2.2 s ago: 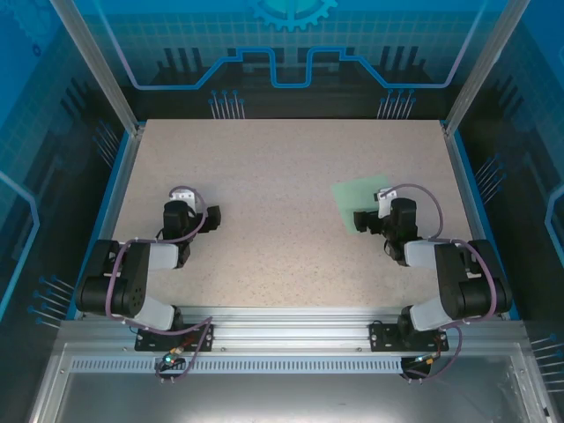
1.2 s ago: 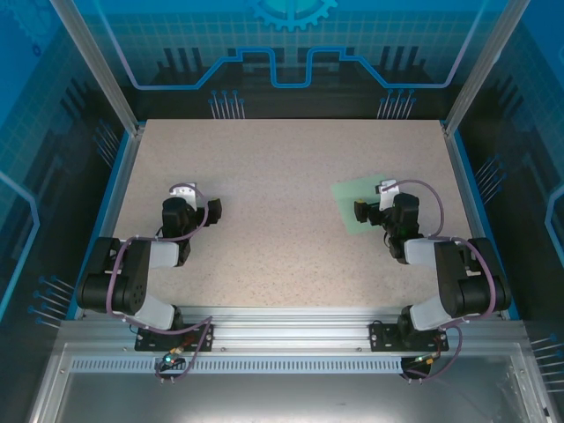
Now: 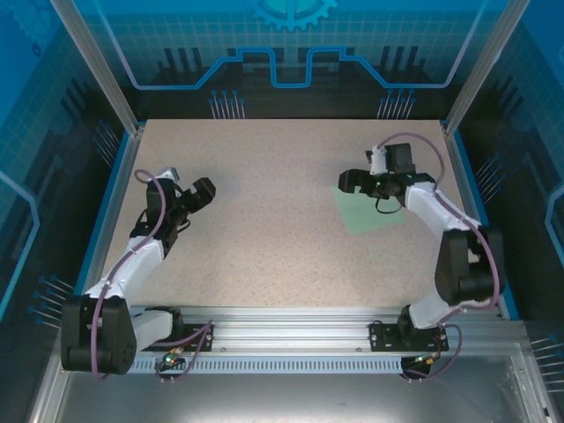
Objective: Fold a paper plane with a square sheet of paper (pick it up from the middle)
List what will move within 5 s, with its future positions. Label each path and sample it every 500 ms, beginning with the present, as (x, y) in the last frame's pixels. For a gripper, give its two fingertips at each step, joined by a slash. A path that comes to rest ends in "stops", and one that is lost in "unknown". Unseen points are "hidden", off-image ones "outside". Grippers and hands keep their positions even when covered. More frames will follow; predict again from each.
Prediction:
green square paper sheet: (368, 204) (368, 204) (355, 208) (343, 213) (336, 221) (328, 232) stops
robot's left gripper: (184, 198)/(207, 184) (189, 206)/(210, 191) (196, 211)/(216, 197) (205, 219)/(223, 207) (211, 222)/(230, 210) (215, 226)/(233, 215) (209, 220)/(227, 206) (234, 216)/(254, 203) (247, 221)/(270, 211) (240, 226)/(264, 216) (240, 227)/(264, 216)
robot's right gripper: (341, 183)/(364, 187) (336, 200)/(359, 207) (327, 217)/(349, 224) (320, 221)/(345, 226) (323, 212)/(345, 217) (309, 235)/(334, 237) (320, 203)/(350, 203) (315, 211)/(345, 210) (315, 230)/(345, 226) (316, 234)/(345, 230) (316, 238)/(345, 234)

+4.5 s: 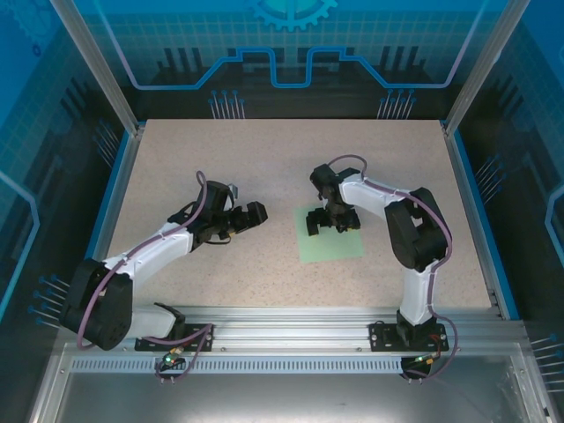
robot's left gripper: (240, 226)/(264, 216) (240, 227)/(264, 216) (240, 227)/(264, 216) (240, 226)/(264, 217) (240, 226)/(264, 217) (240, 226)/(264, 217) (247, 229)/(272, 221) stops
robot's right gripper: (316, 234)/(345, 230) (316, 238)/(345, 234) (313, 231)/(342, 228) (312, 234)/(341, 230) (315, 233)/(339, 230) (316, 233)/(338, 230) (312, 234)/(340, 230) (314, 236)/(340, 232) (313, 235)/(340, 231) (309, 225)/(338, 222) (311, 230)/(338, 228)

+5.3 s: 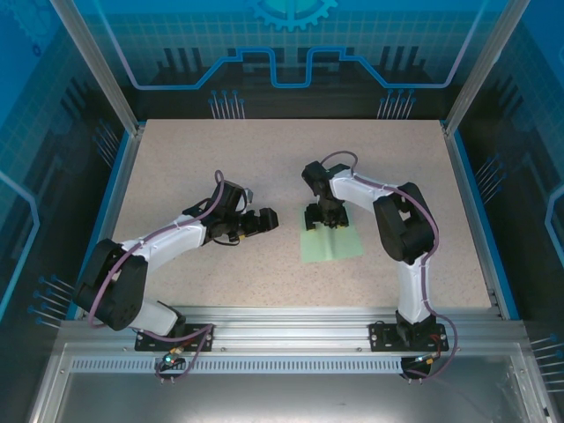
green square paper sheet: (329, 231) (329, 231) (329, 231) (328, 229) (326, 227) (302, 219) (310, 228) (316, 232) stops
robot's right gripper: (314, 229)/(335, 228) (320, 226)/(335, 225) (313, 234)/(342, 230) (316, 233)/(336, 230) (319, 227)/(328, 226) (296, 216)/(306, 218) (310, 231)/(323, 236) (317, 233)/(338, 238) (321, 231)/(342, 236) stops

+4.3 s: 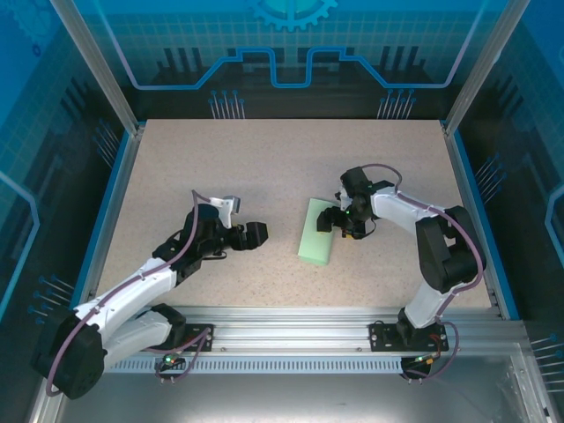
robot's left gripper: (244, 227)/(267, 228) (243, 228)/(266, 228) (250, 234)/(272, 233) (261, 229)/(282, 228) (266, 230)/(287, 231) (267, 228)/(288, 228) (266, 229)/(288, 229) (268, 228)/(289, 228) (300, 226)/(300, 226) (310, 230)/(311, 230) (313, 234)/(313, 234)

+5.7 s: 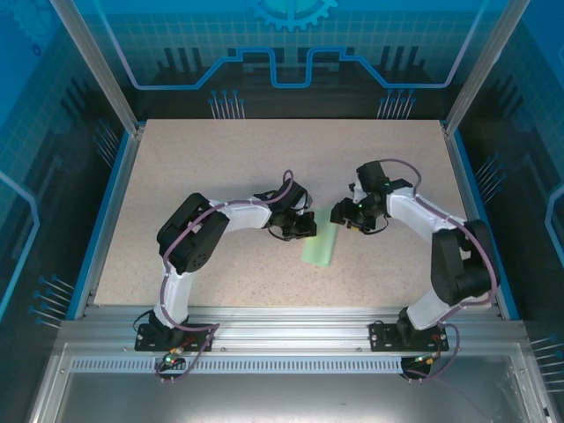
robot's right gripper: (333, 222)/(347, 227) (326, 234)/(329, 235) (328, 241)/(331, 243) (325, 240)/(328, 241) (326, 247)/(331, 249) (324, 257)/(328, 259) (323, 265)/(327, 267) (324, 263)/(329, 265) (330, 230)/(335, 233) (333, 233)/(338, 236) (335, 217)/(340, 220)

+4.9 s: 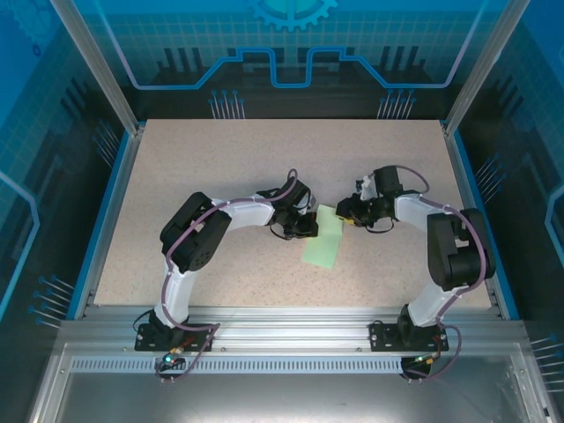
robot's left gripper: (315, 236)/(315, 236) (315, 237)/(315, 237) (315, 237)/(315, 237) (315, 237)/(315, 237) (315, 237)/(315, 237) (315, 237)/(315, 237) (315, 237)/(315, 237) (315, 237)/(315, 237) (315, 237)/(315, 237) (304, 236)/(310, 235) (274, 229)/(285, 226)
robot's right gripper: (335, 214)/(340, 218) (337, 221)/(342, 224) (338, 212)/(342, 216) (338, 207)/(343, 211) (339, 210)/(344, 214) (335, 213)/(341, 217) (335, 223)/(340, 227) (328, 238)/(333, 241) (321, 259)/(327, 262) (341, 228)/(353, 235) (334, 219)/(352, 224)

